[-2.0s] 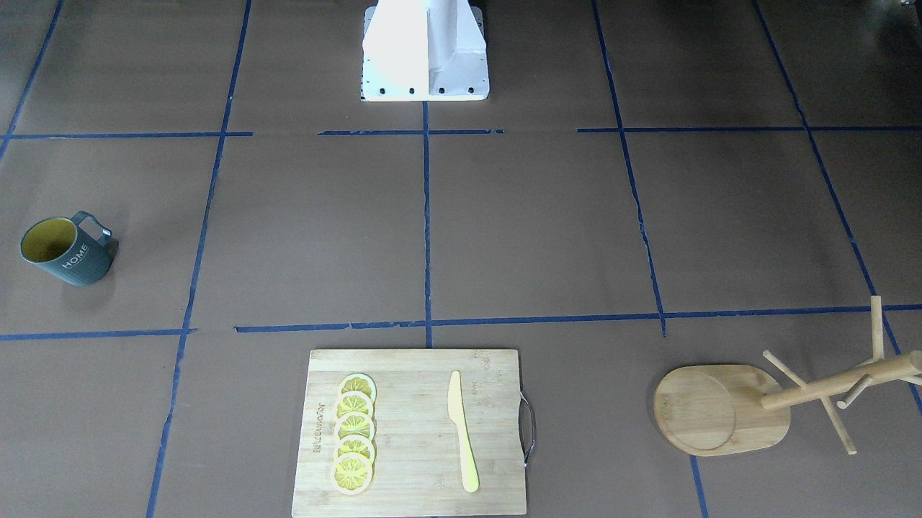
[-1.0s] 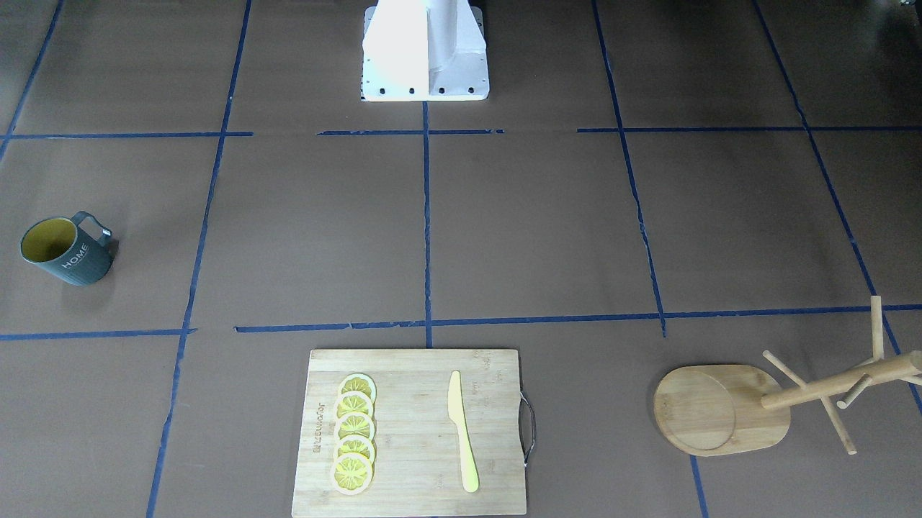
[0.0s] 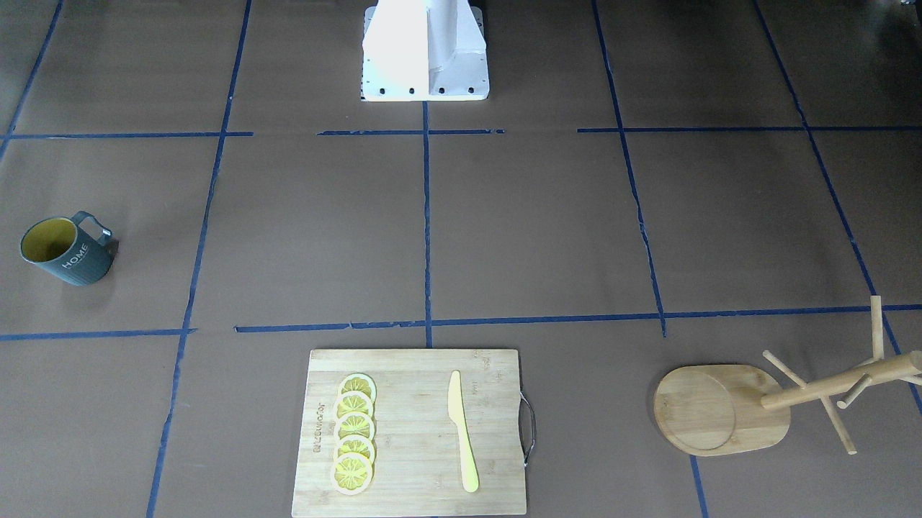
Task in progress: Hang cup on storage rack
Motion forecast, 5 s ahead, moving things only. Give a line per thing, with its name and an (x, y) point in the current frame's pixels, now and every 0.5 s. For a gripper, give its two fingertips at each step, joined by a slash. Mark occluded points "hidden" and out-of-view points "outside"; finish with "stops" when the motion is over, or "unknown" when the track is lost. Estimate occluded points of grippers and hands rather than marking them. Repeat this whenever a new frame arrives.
blue mug with yellow interior: (68, 249) (68, 249) (68, 249) (68, 249) (68, 249) (66, 245) (63, 237) (126, 233) (248, 229) (377, 200) (429, 208)
robot's right gripper: outside outside (18, 220)/outside (34, 241)/outside (52, 240)/outside (44, 241)/(14, 243) (27, 231)/(25, 232) (51, 219)/(49, 218) (222, 209)/(220, 208) (352, 182)/(350, 181) (408, 188)/(406, 188)

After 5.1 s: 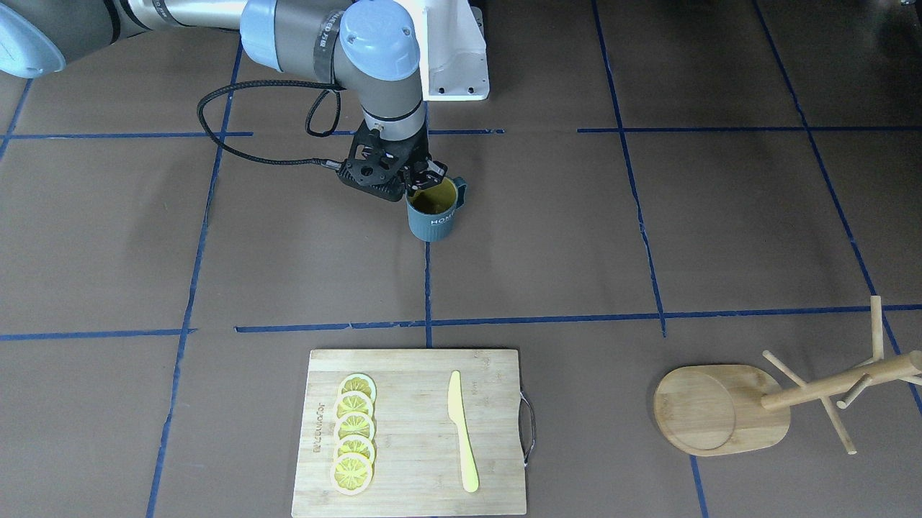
robot's left gripper: outside outside outside outside outside/(915, 144) (852, 179)/(801, 152) (746, 211)/(696, 176) (609, 215)/(568, 179) (541, 239)/(506, 202) (508, 228)/(474, 193) (484, 217)/(453, 182)
robot's right gripper: (410, 189)/(408, 189) (416, 197)/(414, 196) (426, 200)/(407, 193) (443, 194)/(395, 176) (416, 192)/(365, 173) (360, 204)/(307, 187) (310, 221)/(254, 206) (250, 238)/(190, 228) (202, 244)/(138, 240) (169, 249)/(102, 247) (158, 249)/(91, 247)

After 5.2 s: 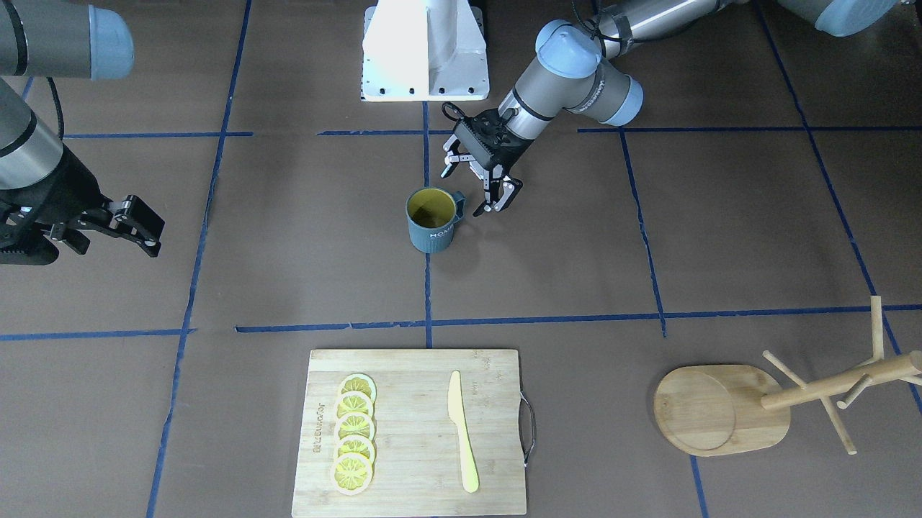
blue mug with yellow interior: (434, 220) (434, 220) (431, 218) (428, 215) (433, 212) (470, 230) (538, 271) (606, 311) (658, 344) (709, 376) (743, 395)
robot's left gripper: (474, 215)/(444, 180) (471, 224)/(441, 190) (468, 230)/(447, 209) (455, 216)/(447, 208) (452, 199)/(443, 192) (500, 227)/(488, 220) (558, 263)/(547, 260) (598, 275)/(590, 276) (634, 316)/(631, 319) (683, 349)/(690, 352) (718, 357)/(731, 358)
robot's right gripper: (156, 249)/(90, 246) (154, 249)/(88, 246) (154, 249)/(87, 246) (154, 248)/(88, 245) (134, 241)/(67, 239) (22, 226)/outside outside outside outside outside outside

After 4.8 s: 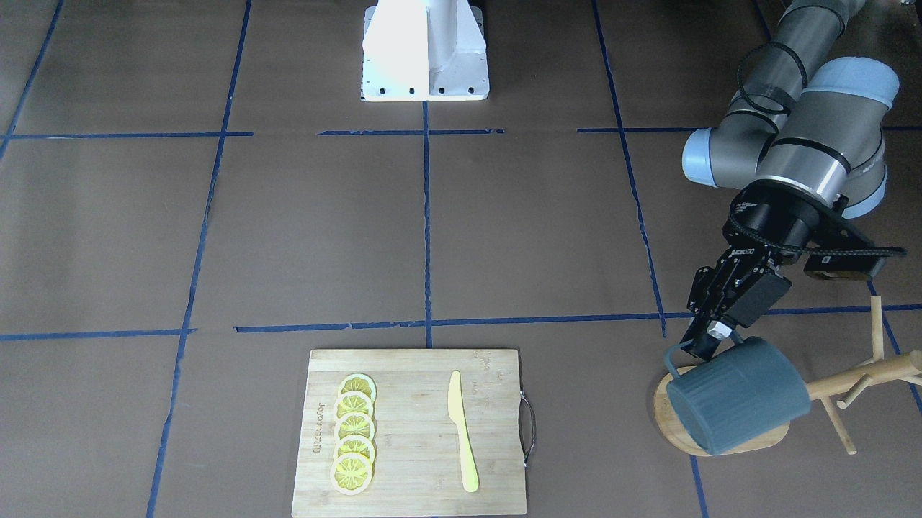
blue mug with yellow interior: (738, 394) (751, 396) (769, 405) (790, 417) (808, 424) (823, 425) (830, 412) (828, 405) (827, 398) (832, 390) (834, 397)
robot's left gripper: (711, 355)/(723, 357) (711, 361)/(725, 362) (719, 376)/(734, 377) (742, 383)/(760, 384) (771, 395)/(790, 396) (777, 395)/(796, 396) (788, 382)/(807, 382) (791, 374)/(809, 375) (790, 362)/(808, 362) (795, 356)/(813, 356) (792, 354)/(817, 354)

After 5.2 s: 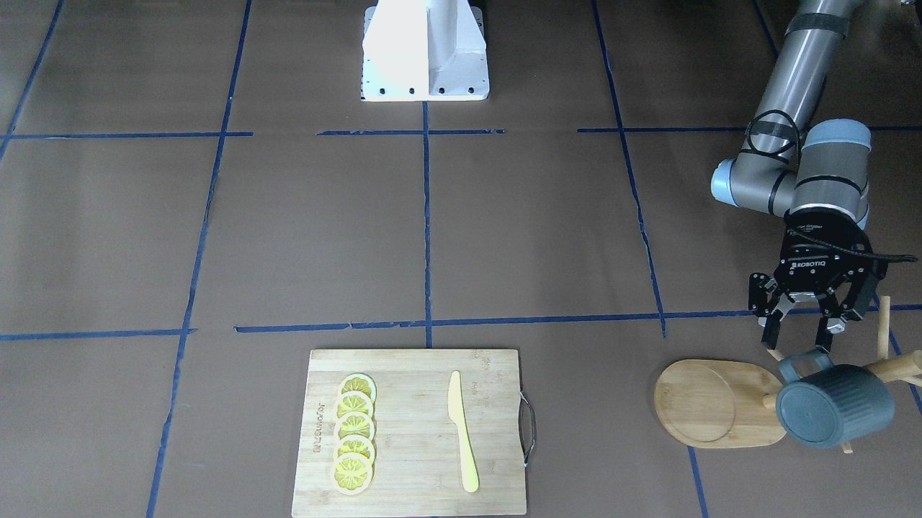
robot's left gripper: (779, 349)/(821, 351) (760, 334)/(835, 337) (770, 276)/(846, 276) (779, 236)/(844, 231) (812, 211)/(835, 203) (860, 205)/(837, 207) outside/(885, 206) outside/(913, 193) outside outside outside

